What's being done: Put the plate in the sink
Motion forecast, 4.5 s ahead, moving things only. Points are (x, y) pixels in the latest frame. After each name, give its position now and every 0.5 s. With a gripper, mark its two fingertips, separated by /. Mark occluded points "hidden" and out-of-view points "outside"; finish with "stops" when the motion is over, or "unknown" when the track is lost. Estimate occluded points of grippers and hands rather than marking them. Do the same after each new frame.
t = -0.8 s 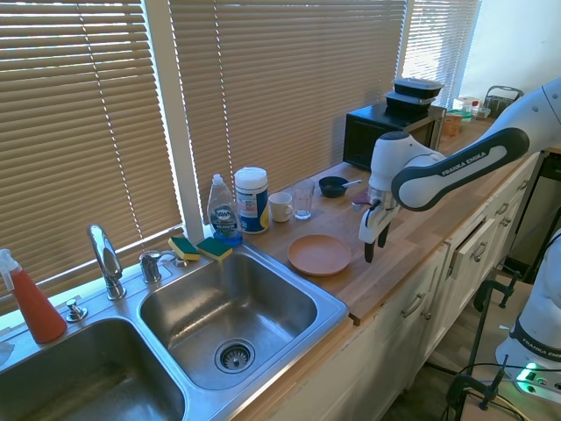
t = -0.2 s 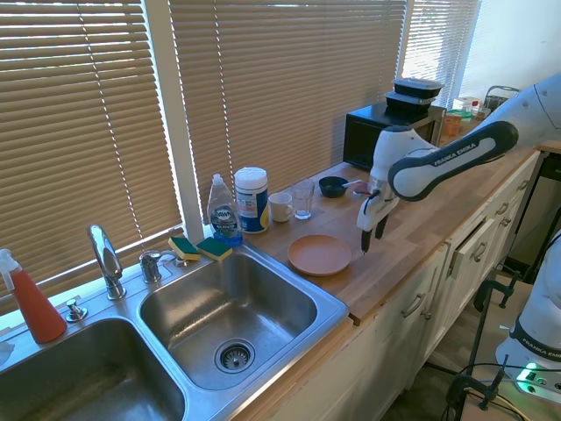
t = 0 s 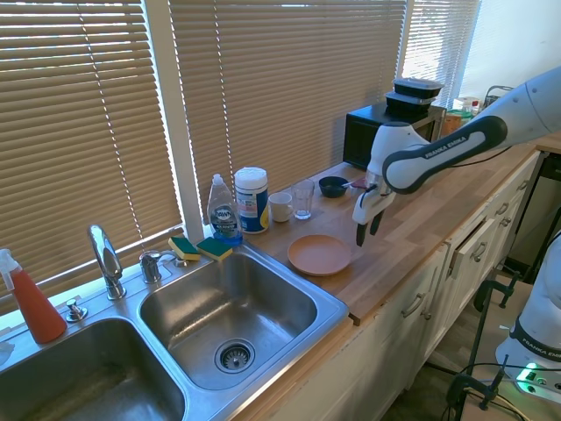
orange plate: (319, 255) (319, 255) (319, 255) (319, 255) (318, 255) (319, 256) (316, 250) (298, 266) (272, 299) (246, 332)
gripper: (371, 236)/(358, 247) (343, 234)/(331, 240) (340, 243)/(328, 248) (339, 247)/(327, 251) (337, 249)/(330, 251) (337, 249)/(332, 250) (333, 245)/(333, 245) (313, 238)/(313, 238) (277, 267)/(277, 267) (256, 305)/(256, 305)

